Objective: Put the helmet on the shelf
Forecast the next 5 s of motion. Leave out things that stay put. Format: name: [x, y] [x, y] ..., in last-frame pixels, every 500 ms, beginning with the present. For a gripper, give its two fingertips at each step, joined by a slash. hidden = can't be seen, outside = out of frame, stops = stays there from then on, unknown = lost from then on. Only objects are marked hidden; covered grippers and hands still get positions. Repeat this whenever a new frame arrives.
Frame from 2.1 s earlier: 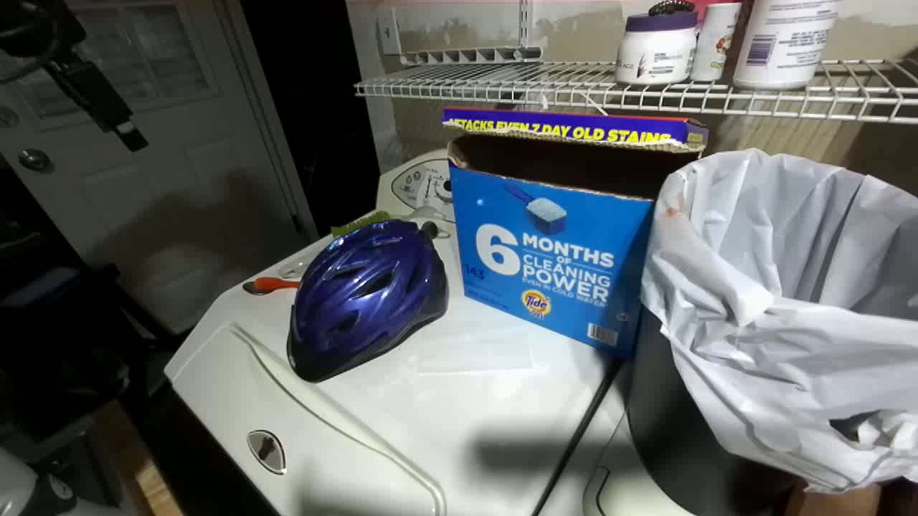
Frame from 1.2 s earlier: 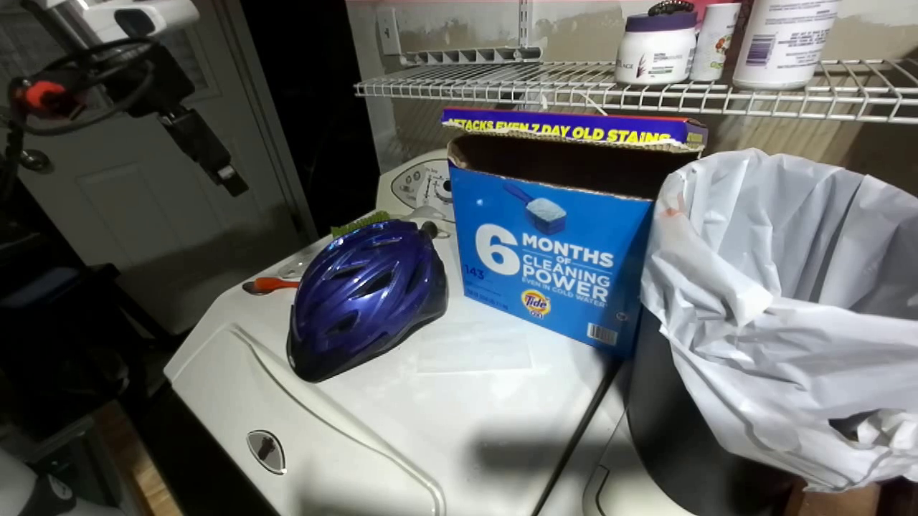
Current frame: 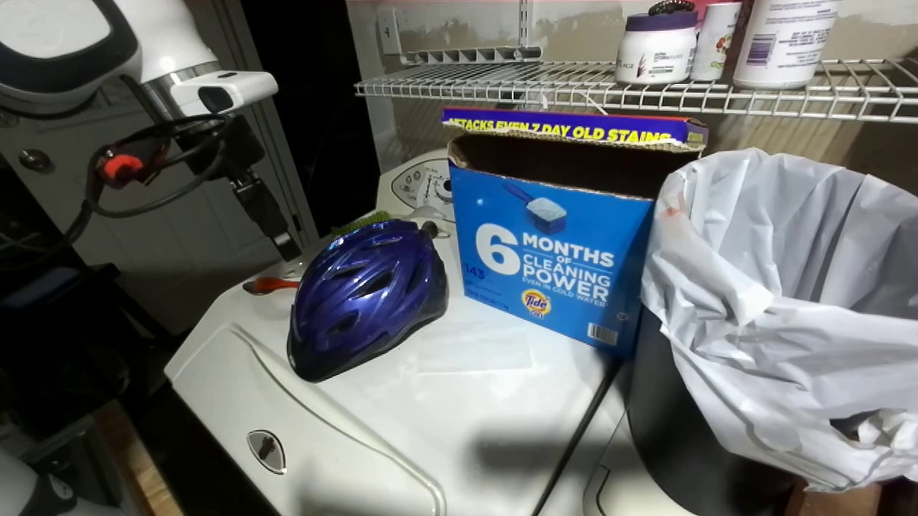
gripper: [294, 256]/[283, 239] [321, 278]/[308, 257] [345, 270]/[328, 250] [353, 268]/[328, 253] [355, 267]/[326, 257] [359, 265]/[329, 257] [361, 267]/[331, 259] [361, 268]/[332, 260] [362, 265]/[345, 260] [363, 263]/[347, 259] [363, 254]/[347, 250]

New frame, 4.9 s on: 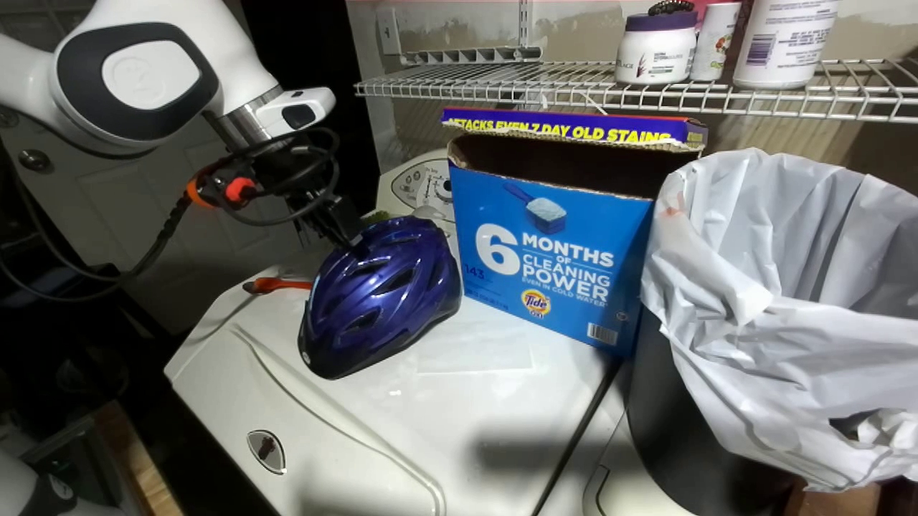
blue bicycle helmet: [380, 295] [377, 297] [377, 297] [377, 297] [377, 297] [377, 297] [377, 297] [377, 298] [376, 301] [365, 277] [354, 254]
gripper: [363, 256]/[347, 252] [360, 244]/[344, 241] [373, 251]/[348, 239] [379, 284]/[350, 255] [372, 300]/[355, 258] [367, 318]/[361, 271] [371, 324]/[365, 278] [367, 325]/[364, 281] [365, 314]/[365, 293] [366, 311]/[366, 292] [353, 274]/[351, 257]

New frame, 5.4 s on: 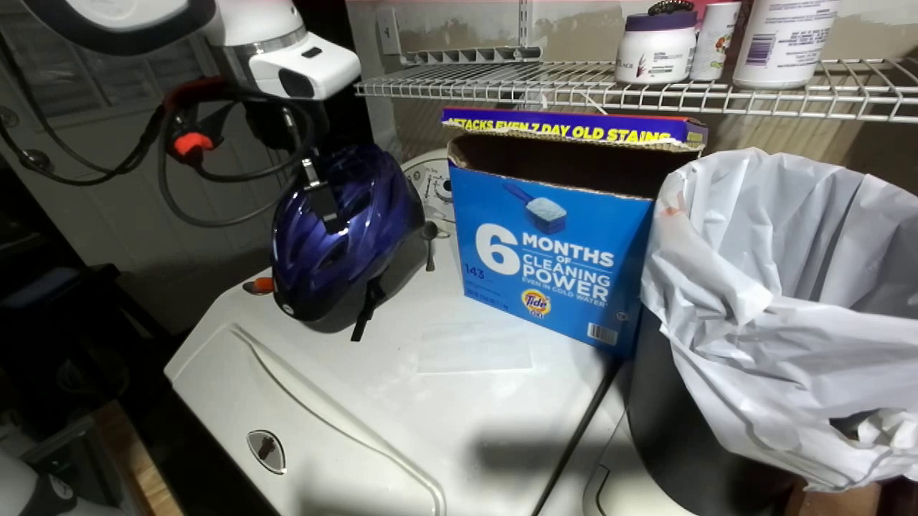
blue bicycle helmet: [346, 235] [345, 222] [351, 196] [374, 257] [374, 287] [362, 302] stops
white dryer sheet: [475, 345] [475, 345] [475, 345] [487, 345] [498, 348] [510, 351] stops
gripper: [336, 230]/[331, 216] [337, 206]/[331, 194] [351, 163]/[343, 153] [379, 50]/[367, 44] [389, 68]/[378, 63] [387, 109]/[363, 102] [360, 171]/[326, 162] [342, 248]/[312, 237] [355, 299]/[332, 276] [379, 321]/[359, 288] [374, 317]/[361, 274]

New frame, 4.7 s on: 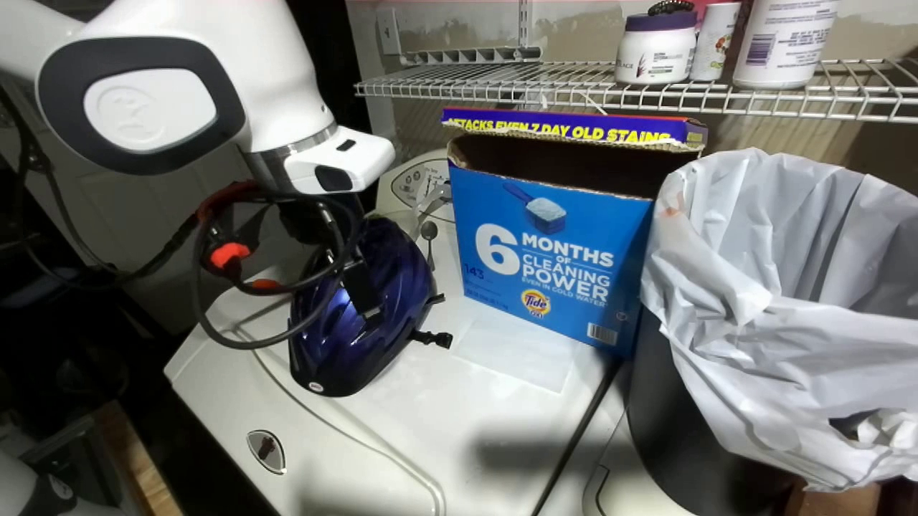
blue bicycle helmet: [359, 307] [359, 306] [359, 305] [359, 304] [359, 304] [360, 304] [362, 306] [364, 307] [366, 308] [369, 305] [375, 288]
gripper: [377, 324]/[360, 287] [373, 314]/[360, 271] [369, 311]/[357, 269] [378, 310]/[365, 267] [382, 309]/[362, 269] [382, 312]/[357, 274] [382, 325]/[356, 288] [383, 325]/[359, 290] [382, 308]/[369, 291] [381, 304]/[370, 290] [382, 291]/[372, 275]

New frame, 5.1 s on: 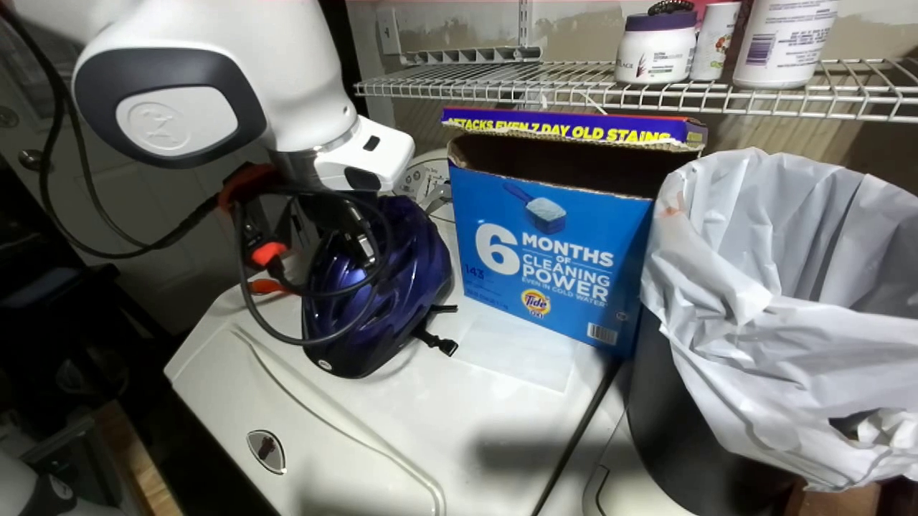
blue bicycle helmet: [376, 285] [364, 241] [346, 164] [368, 95] [417, 39] [445, 36] [473, 33] [500, 30] [506, 35] [514, 38] [518, 38]
gripper: [381, 288]/[372, 272] [371, 252]/[362, 233] [353, 179]/[343, 158] [371, 89]/[360, 67] [432, 37]/[420, 18] [479, 16]/[466, 2] [507, 9]/[491, 3] [525, 3]/outside [532, 5]/[515, 0] [545, 10]/[531, 3] [552, 12]/[534, 4]

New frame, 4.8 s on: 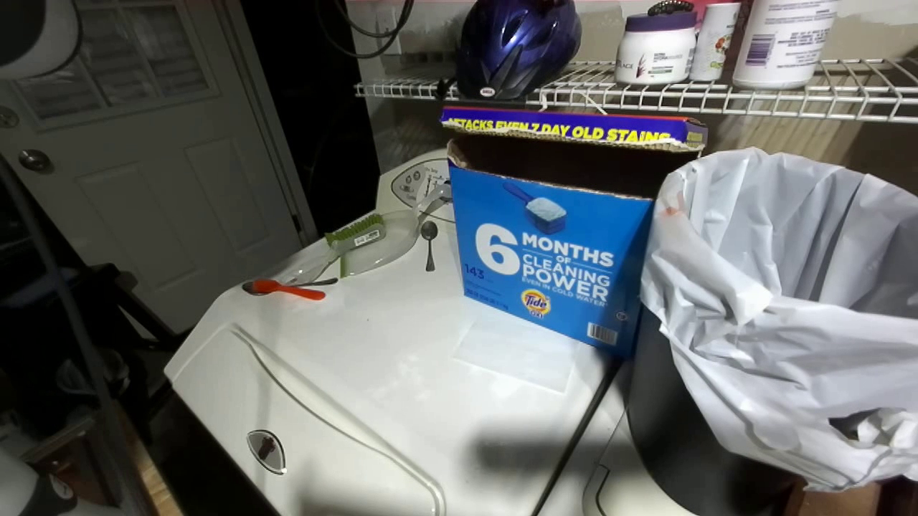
gripper: [549, 11]/[536, 4] [560, 13]/[531, 1] [562, 13]/outside [557, 9]/outside outside outside outside outside outside outside [404, 6]/[376, 9]

